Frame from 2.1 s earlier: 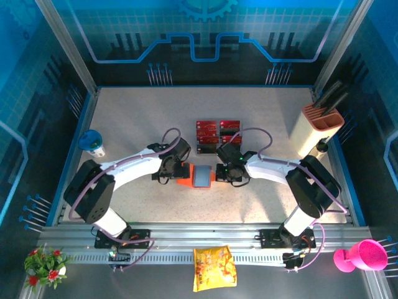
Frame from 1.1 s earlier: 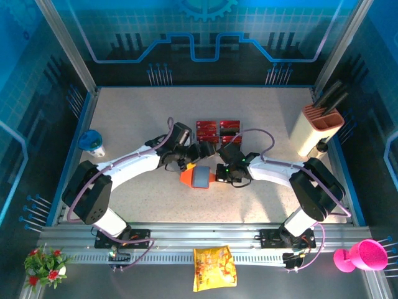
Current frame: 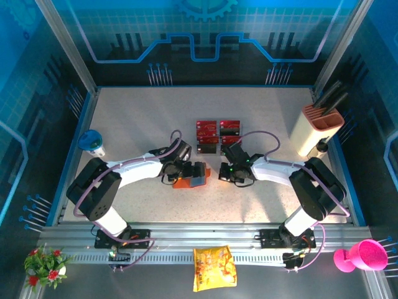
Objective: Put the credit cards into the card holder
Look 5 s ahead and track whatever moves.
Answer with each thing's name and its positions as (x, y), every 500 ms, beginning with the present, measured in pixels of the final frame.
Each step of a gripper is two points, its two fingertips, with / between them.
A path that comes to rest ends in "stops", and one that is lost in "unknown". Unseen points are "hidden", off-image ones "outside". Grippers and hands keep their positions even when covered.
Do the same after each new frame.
robot's left gripper: (181, 176)/(201, 174) (181, 174)/(200, 172) (180, 174)/(200, 172) (178, 174)/(199, 173) (177, 175)/(198, 174) (174, 178)/(194, 178) (174, 177)/(193, 177) (176, 178)/(188, 178) (177, 177)/(188, 177) (177, 178)/(189, 178) (172, 175)/(191, 175)
robot's right gripper: (223, 177)/(223, 177) (219, 165)/(219, 165) (209, 160)/(209, 160) (204, 168)/(204, 168) (205, 170)/(205, 170) (204, 171)/(204, 171) (201, 170)/(201, 170) (200, 170)/(203, 170) (199, 168)/(205, 169) (195, 168)/(200, 169) (191, 165)/(198, 168)

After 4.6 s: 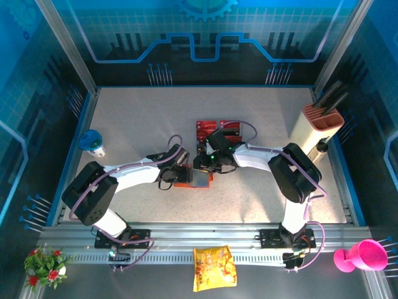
robot's left gripper: (177, 177)/(189, 178) (170, 172)/(191, 171) (160, 167)/(181, 162) (159, 168)/(180, 163) (165, 166)/(185, 161) (170, 162)/(190, 158) (169, 159)/(188, 155) (173, 165)/(193, 161) (171, 170)/(191, 168) stops
robot's right gripper: (195, 168)/(200, 169) (190, 164)/(198, 167) (180, 158)/(188, 162) (177, 166)/(185, 169) (181, 163)/(189, 168) (186, 160)/(194, 165) (186, 146)/(194, 152) (208, 122)/(216, 124) (201, 136)/(208, 133) (203, 143)/(208, 139) (203, 144)/(207, 140)

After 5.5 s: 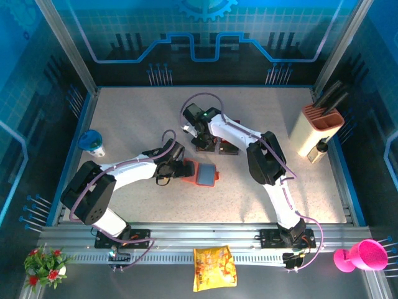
black credit card: (205, 147) (205, 147) (201, 143) (200, 138) (203, 148) (205, 163) (198, 163) (198, 166) (198, 168) (197, 170) (197, 172)
robot's left gripper: (170, 174)/(190, 172) (169, 174)/(190, 172) (169, 174)/(190, 173) (171, 171)/(191, 169) (169, 170)/(190, 169) (163, 178)/(184, 177) (163, 177)/(184, 176) (163, 177)/(184, 176) (163, 177)/(184, 176) (162, 177)/(183, 176) (159, 181)/(181, 178)
robot's right gripper: (203, 146)/(206, 143) (204, 146)/(206, 143) (204, 142)/(205, 142) (200, 133)/(200, 133) (210, 149)/(210, 148) (210, 162)/(210, 162) (202, 162)/(202, 163) (202, 165)/(202, 165) (201, 168)/(202, 168) stops

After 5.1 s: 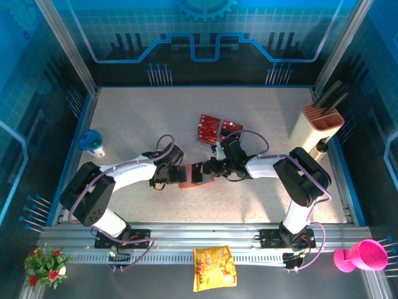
robot's right gripper: (202, 171)/(202, 171) (202, 172)/(202, 172) (198, 171)/(200, 172) (201, 169)/(204, 169) (195, 173)/(197, 173) (190, 173)/(192, 173) (208, 161)/(217, 161) (217, 165)/(218, 165) (225, 170)/(225, 170) (216, 161)/(216, 161) (204, 168)/(204, 168)

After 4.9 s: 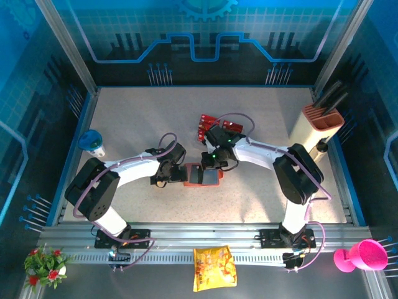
robot's left gripper: (160, 180)/(182, 178) (160, 180)/(182, 178) (161, 180)/(182, 178) (160, 180)/(182, 178) (160, 180)/(182, 178) (161, 179)/(182, 176) (160, 174)/(181, 171) (160, 171)/(181, 168) (178, 161)/(198, 158) (187, 170)/(208, 170) (184, 171)/(205, 171)
robot's right gripper: (205, 168)/(205, 168) (201, 171)/(201, 171) (197, 172)/(197, 172) (200, 174)/(200, 174) (198, 176)/(198, 176) (197, 176)/(197, 176) (197, 172)/(197, 172) (197, 169)/(197, 169) (211, 160)/(211, 160) (214, 164)/(214, 164) (212, 168)/(212, 168)

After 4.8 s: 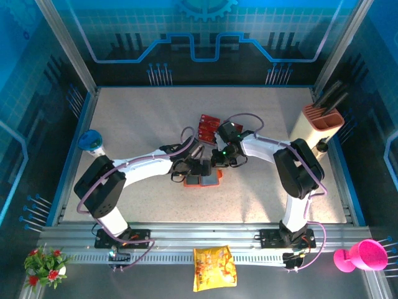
robot's left gripper: (185, 171)/(206, 171) (182, 174)/(203, 174) (179, 175)/(200, 176) (179, 175)/(200, 176) (179, 175)/(200, 176) (179, 175)/(200, 176) (179, 175)/(200, 176) (175, 173)/(196, 173) stops
robot's right gripper: (214, 167)/(214, 167) (209, 170)/(209, 170) (208, 170)/(209, 170) (208, 165)/(211, 165) (208, 166)/(213, 167) (206, 169)/(211, 170) (204, 168)/(208, 169) (201, 167)/(205, 168) (207, 167)/(208, 167) (205, 170)/(205, 170) (202, 170)/(203, 170)

